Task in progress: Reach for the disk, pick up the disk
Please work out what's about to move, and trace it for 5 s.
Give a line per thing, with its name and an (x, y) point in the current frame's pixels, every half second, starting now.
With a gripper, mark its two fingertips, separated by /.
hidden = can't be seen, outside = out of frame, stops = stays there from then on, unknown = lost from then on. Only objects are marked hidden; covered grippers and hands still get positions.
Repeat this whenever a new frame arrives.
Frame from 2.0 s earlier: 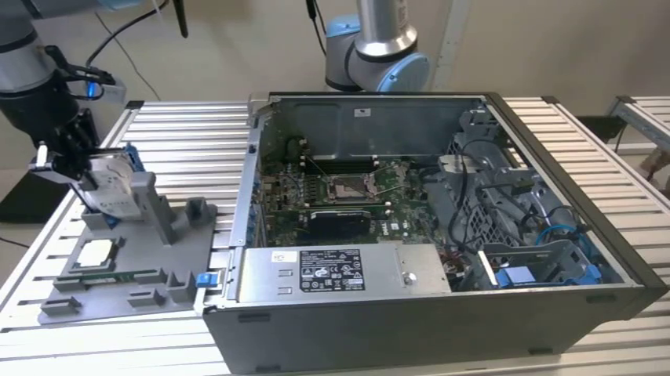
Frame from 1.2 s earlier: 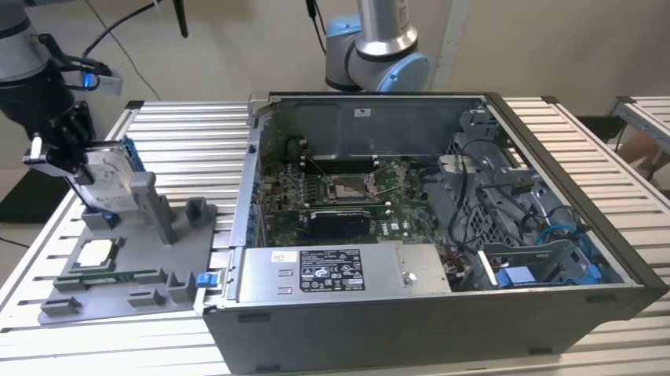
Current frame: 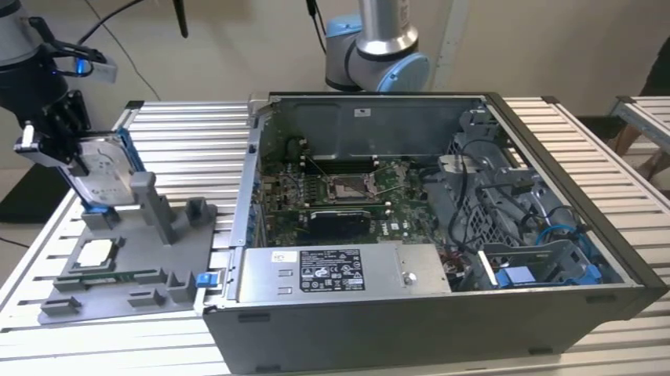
hard disk in blue caddy: (104, 171) (102, 168) (100, 165) (99, 164) (99, 163) (97, 160) (96, 156) (94, 153) (92, 149) (90, 144) (88, 140)
gripper: (91, 176)/(91, 176) (89, 173)/(89, 173) (88, 170)/(88, 170) (87, 169)/(87, 169) (86, 167)/(86, 167) (85, 165)/(85, 165) (83, 162)/(83, 162) (81, 158)/(81, 158) (78, 154)/(78, 154) (76, 150)/(76, 150) (74, 147)/(74, 147)

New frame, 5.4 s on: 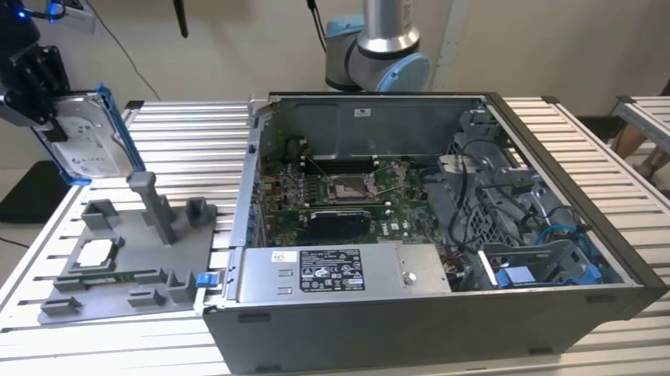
hard disk in blue caddy: (87, 137) (85, 135) (84, 132) (82, 130) (80, 126) (79, 122) (77, 119) (75, 115) (73, 112) (71, 109) (66, 99)
gripper: (73, 144)/(73, 144) (72, 142)/(72, 142) (70, 140)/(70, 140) (69, 138)/(69, 138) (67, 135)/(67, 135) (65, 131)/(65, 131) (63, 127)/(63, 127) (61, 124)/(61, 124) (59, 121)/(59, 121) (58, 119)/(58, 119) (54, 112)/(54, 112)

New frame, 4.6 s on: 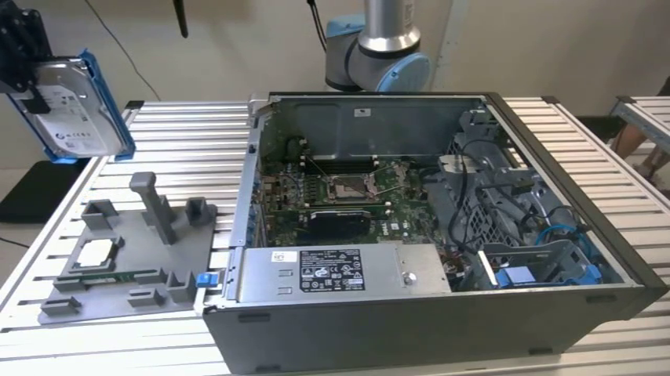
hard disk in blue caddy: (71, 109) (64, 97) (57, 83) (49, 68) (40, 51) (31, 33) (22, 16) (17, 8) (20, 4) (31, 4) (48, 4)
gripper: (57, 118)/(57, 118) (53, 110)/(53, 110) (44, 95)/(44, 95) (36, 80)/(36, 80) (25, 62)/(25, 62) (14, 43)/(14, 43) (2, 22)/(2, 22) outside outside (11, 9)/(11, 9) (35, 9)/(35, 9)

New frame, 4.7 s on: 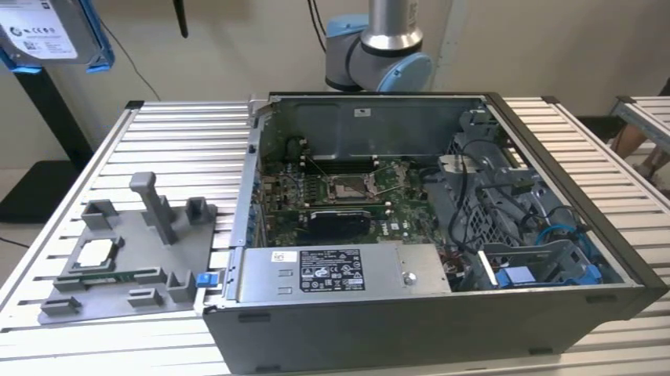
hard disk in blue caddy: (36, 4) (56, 4) (77, 4) (99, 4) (122, 4) (143, 4) (164, 4) (185, 4) (206, 4) (226, 4) (246, 4)
gripper: (20, 9)/(20, 9) (44, 9)/(44, 9) (68, 9)/(68, 9) (91, 9)/(91, 9) (114, 9)/(114, 9) (137, 9)/(137, 9) (159, 9)/(159, 9) (181, 9)/(181, 9) (202, 9)/(202, 9) (222, 9)/(222, 9) (242, 9)/(242, 9)

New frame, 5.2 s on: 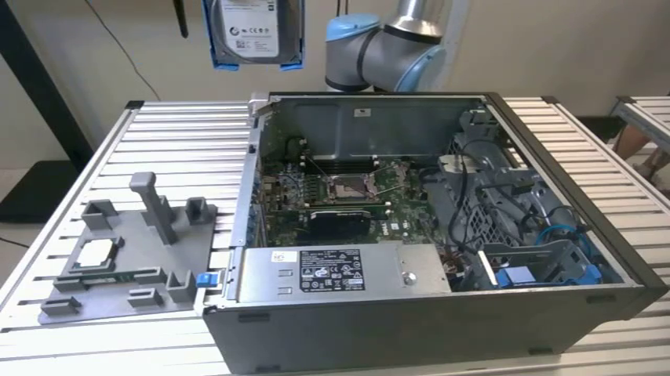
hard disk in blue caddy: (254, 4) (274, 4) (293, 4) (312, 3) (331, 3) (350, 3) (368, 4) (384, 7) (401, 10) (417, 13) (434, 16)
gripper: (250, 9)/(250, 9) (270, 9)/(270, 9) (290, 9)/(290, 9) (309, 9)/(309, 9) (329, 8)/(329, 8) (348, 8)/(348, 8) (365, 9)/(365, 9) (377, 12)/(377, 12) (391, 15)/(391, 15) (409, 20)/(409, 20) (427, 23)/(427, 23)

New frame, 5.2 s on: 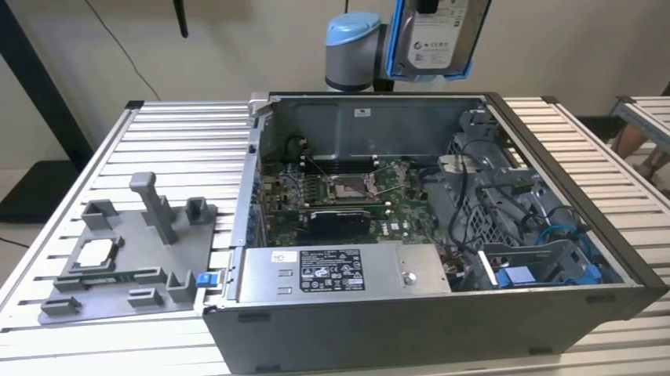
hard disk in blue caddy: (441, 18) (462, 18) (478, 19) (487, 19) (495, 20) (504, 20) (513, 21) (517, 25) (521, 29) (525, 32) (529, 35)
gripper: (434, 23)/(434, 23) (452, 23)/(452, 23) (469, 23)/(469, 23) (486, 24)/(486, 24) (499, 24)/(499, 24) (499, 24)/(499, 24) (500, 25)/(500, 25) (504, 28)/(504, 28) (507, 32)/(507, 32) (511, 36)/(511, 36) (517, 43)/(517, 43)

